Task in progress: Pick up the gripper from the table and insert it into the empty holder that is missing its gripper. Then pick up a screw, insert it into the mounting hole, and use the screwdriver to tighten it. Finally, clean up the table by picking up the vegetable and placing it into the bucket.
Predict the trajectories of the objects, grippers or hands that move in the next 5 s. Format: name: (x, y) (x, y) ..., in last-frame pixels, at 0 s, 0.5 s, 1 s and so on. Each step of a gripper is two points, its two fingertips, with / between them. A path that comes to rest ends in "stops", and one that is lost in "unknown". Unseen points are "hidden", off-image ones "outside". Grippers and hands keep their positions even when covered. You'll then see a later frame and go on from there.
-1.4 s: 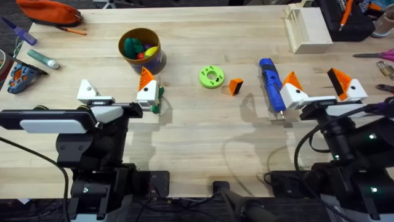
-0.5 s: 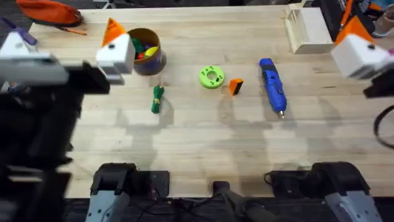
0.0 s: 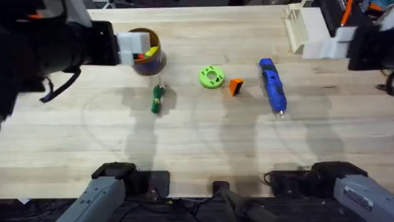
left gripper: (77, 46)/(140, 48) (96, 64)/(152, 66) (115, 82)/(164, 83) (132, 97)/(174, 98) (138, 100)/(174, 101) (149, 97)/(162, 101) (151, 96)/(156, 100) (125, 85)/(154, 85) (93, 72)/(152, 65) (80, 68)/(147, 60) (62, 48)/(147, 39)
right gripper: (315, 49)/(369, 51) (311, 52)/(364, 53) (307, 55)/(358, 56) (304, 57)/(353, 58) stops

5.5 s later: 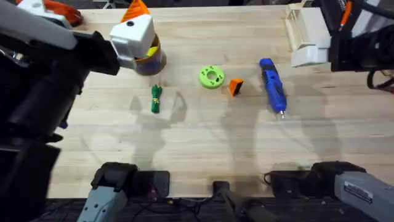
left gripper: (34, 0)/(138, 0) (84, 30)/(171, 51) (101, 52)/(176, 70) (118, 59)/(184, 83) (154, 81)/(200, 115) (162, 85)/(204, 128) (164, 87)/(205, 130) stops
right gripper: (304, 59)/(353, 60) (304, 59)/(353, 60) (304, 59)/(353, 60) (304, 59)/(353, 60) (304, 59)/(353, 60) (304, 59)/(353, 60) (304, 59)/(353, 60) (304, 59)/(353, 60) (304, 59)/(353, 60) (304, 59)/(353, 60) (277, 69)/(322, 64)

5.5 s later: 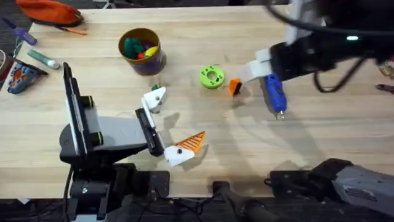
orange gripper finger with black pad: (236, 86) (236, 86) (236, 86) (235, 87) (235, 87) (234, 88) (234, 87) (236, 80) (232, 58) (218, 67) (206, 73)
right gripper: (244, 81)/(283, 70) (227, 95)/(256, 82) (226, 93)/(248, 82) (226, 93)/(245, 84) (225, 93)/(242, 85) (231, 90)/(237, 87) (232, 89)/(238, 86) (234, 81)/(239, 80) (231, 58)/(236, 62) (220, 65)/(223, 72) (211, 70)/(214, 78)

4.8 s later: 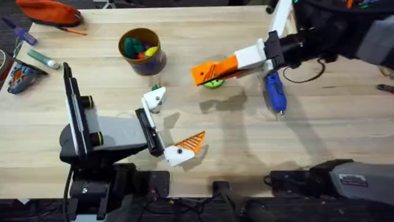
orange gripper finger with black pad: (209, 72) (203, 77) (199, 91) (187, 95) (184, 98) (181, 97) (179, 98) (178, 99) (178, 99) (175, 99) (173, 98)
right gripper: (213, 70)/(216, 77) (208, 74)/(211, 82) (203, 89)/(206, 96) (191, 91)/(195, 99) (189, 94)/(192, 101) (186, 93)/(190, 101) (184, 93)/(188, 101) (183, 94)/(187, 102) (182, 94)/(186, 102) (180, 94)/(183, 102) (175, 93)/(179, 102)

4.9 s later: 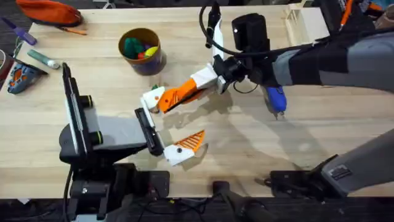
orange gripper finger with black pad: (173, 99) (171, 98) (168, 97) (167, 96) (166, 96) (165, 95) (165, 94) (165, 94) (165, 95) (167, 98) (167, 98)
left gripper: (164, 87)/(204, 129) (164, 87)/(204, 129) (163, 86)/(204, 128) (162, 86)/(203, 127) (162, 85)/(203, 126) (161, 85)/(203, 125) (161, 84)/(203, 125) (161, 84)/(203, 124) (166, 86)/(203, 125) (186, 92)/(204, 128) (187, 94)/(204, 129)
right gripper: (176, 93)/(180, 102) (173, 92)/(177, 101) (170, 91)/(174, 100) (166, 92)/(171, 101) (165, 91)/(170, 101) (164, 90)/(169, 100) (164, 90)/(169, 100) (164, 90)/(169, 100) (163, 88)/(169, 99) (161, 84)/(172, 97) (163, 81)/(177, 93)

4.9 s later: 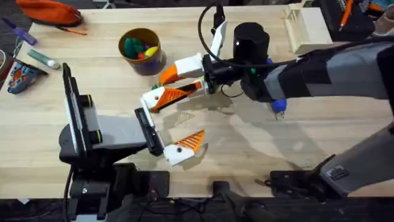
right gripper: (159, 83)/(174, 95) (177, 71)/(190, 85) (200, 48)/(218, 57) (231, 37)/(260, 39) (244, 38)/(275, 38) (244, 45)/(275, 43) (236, 60)/(263, 53) (227, 76)/(252, 64) (224, 83)/(247, 68) (221, 88)/(242, 71) (216, 88)/(234, 74)

